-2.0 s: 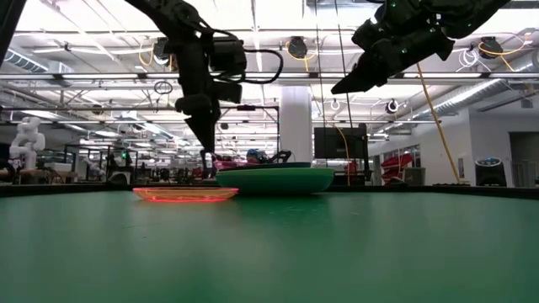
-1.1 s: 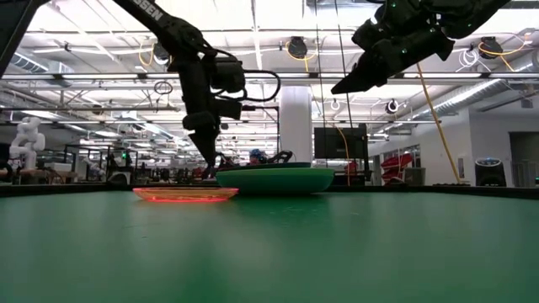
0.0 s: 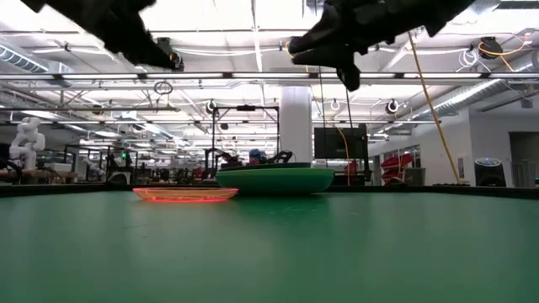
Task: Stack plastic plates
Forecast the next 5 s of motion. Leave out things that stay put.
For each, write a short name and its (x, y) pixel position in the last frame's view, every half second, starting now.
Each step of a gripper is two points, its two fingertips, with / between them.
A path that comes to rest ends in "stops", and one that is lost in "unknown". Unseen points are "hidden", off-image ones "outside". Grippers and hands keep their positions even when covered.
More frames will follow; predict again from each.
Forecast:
translucent orange plate: (185, 194) (185, 194) (185, 194) (185, 194) (185, 194) (185, 194) (183, 194) (178, 194) (172, 195) (148, 183) (238, 126)
robot's left gripper: (176, 71)/(174, 68) (141, 23)/(140, 19) (128, 30)/(127, 25) (127, 34)/(126, 29) (127, 34)/(126, 30) (127, 34)/(126, 30) (126, 34)/(125, 30) (126, 34)/(125, 30) (126, 35)/(125, 31) stops
robot's right gripper: (291, 52)/(293, 60) (231, 80)/(236, 87) (242, 160)/(250, 164) (233, 157)/(242, 160) (233, 157)/(241, 160) (231, 176)/(246, 182) (215, 189)/(234, 198) (222, 195)/(230, 198) (224, 193)/(224, 194) (204, 176)/(204, 176) (264, 113)/(264, 113)

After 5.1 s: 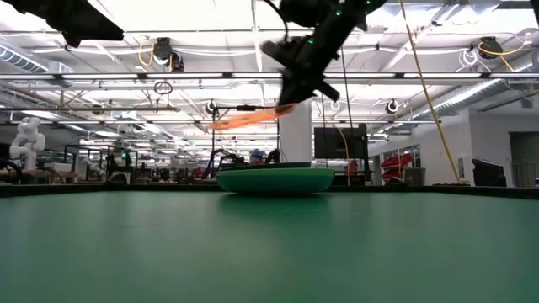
translucent orange plate: (251, 118) (257, 149) (259, 162) hidden hidden hidden hidden hidden hidden hidden hidden
robot's left gripper: (125, 39)/(124, 35) (127, 34)/(126, 29) (127, 32)/(127, 27) (130, 49)/(129, 44) (134, 53)/(130, 46) (135, 57)/(131, 52) (135, 89)/(133, 86) (137, 97)/(137, 94) stops
robot's right gripper: (274, 112)/(274, 112) (280, 142)/(280, 142) (280, 152)/(283, 153) (277, 131)/(287, 134) (312, 104)/(312, 110) (383, 107)/(378, 113) (397, 113)/(393, 115) (398, 114)/(394, 119) (408, 106)/(402, 112) (412, 94)/(406, 92) (412, 94)/(406, 93)

